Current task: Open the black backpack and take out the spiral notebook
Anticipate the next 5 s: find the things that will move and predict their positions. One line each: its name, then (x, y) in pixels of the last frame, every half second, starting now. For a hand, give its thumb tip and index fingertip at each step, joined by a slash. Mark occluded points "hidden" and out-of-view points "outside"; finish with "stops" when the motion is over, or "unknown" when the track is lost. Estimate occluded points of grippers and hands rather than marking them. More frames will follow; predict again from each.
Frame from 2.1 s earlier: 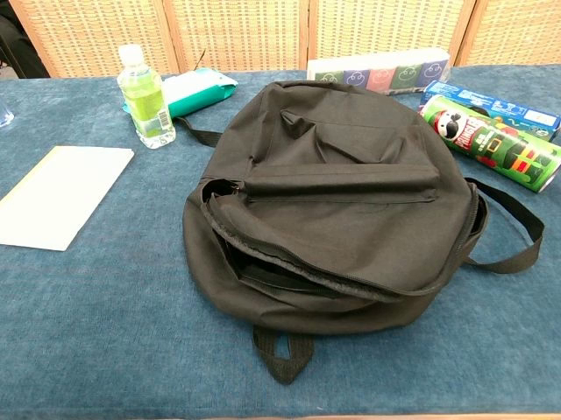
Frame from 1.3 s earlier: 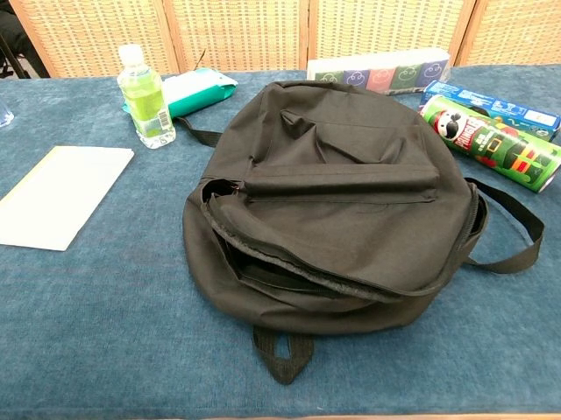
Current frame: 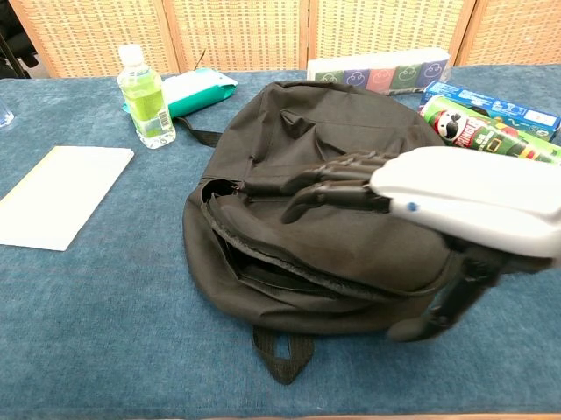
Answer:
black backpack: (331, 210) (331, 210) (331, 210) (331, 209) (331, 201) (329, 183) (328, 176) (326, 173) (322, 170) (328, 172) (333, 169)
left robot hand: outside outside outside outside outside outside (106, 217)/(170, 108) (192, 238)/(256, 145) (277, 248)/(338, 171) (314, 258)/(365, 191) (331, 264)/(376, 206)
right robot hand: (389, 333)/(284, 220) (354, 310)/(268, 204) (345, 255)/(313, 206) (337, 181)/(324, 154) (334, 110)/(328, 79) (327, 53)/(329, 25) (326, 35)/(333, 8) (320, 28)/(328, 2) (317, 23)/(327, 1) (338, 27)/(347, 2) (355, 19)/(363, 0)

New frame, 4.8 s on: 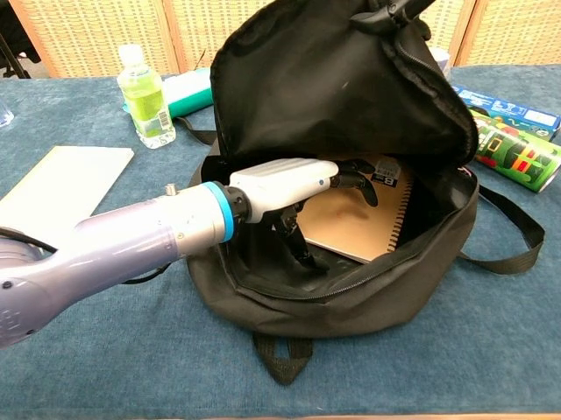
black backpack: (332, 170) (334, 168) (335, 171) (335, 169) (334, 169) (333, 174) (334, 180) (334, 184) (335, 193) (336, 206) (334, 207)
spiral notebook: (349, 200) (349, 200) (356, 186) (352, 176) (335, 173) (319, 174) (289, 164) (248, 160) (151, 105) hidden (2, 214)
left robot hand: (327, 268)/(375, 205) (338, 257)/(379, 207) (347, 223)/(381, 204) (346, 203)/(366, 200) (331, 181)/(351, 175) (316, 166)/(340, 159) (276, 117)/(295, 107) (216, 81)/(238, 68) outside outside outside
right robot hand: (352, 19)/(361, 0) (359, 18)/(368, 0) (362, 25)/(372, 2) (367, 13)/(377, 0) (378, 10)/(387, 0) (371, 24)/(382, 3) (375, 40)/(385, 11) (374, 49)/(385, 19) (400, 81)/(404, 53) (415, 136)/(415, 106) (409, 179)/(405, 147)

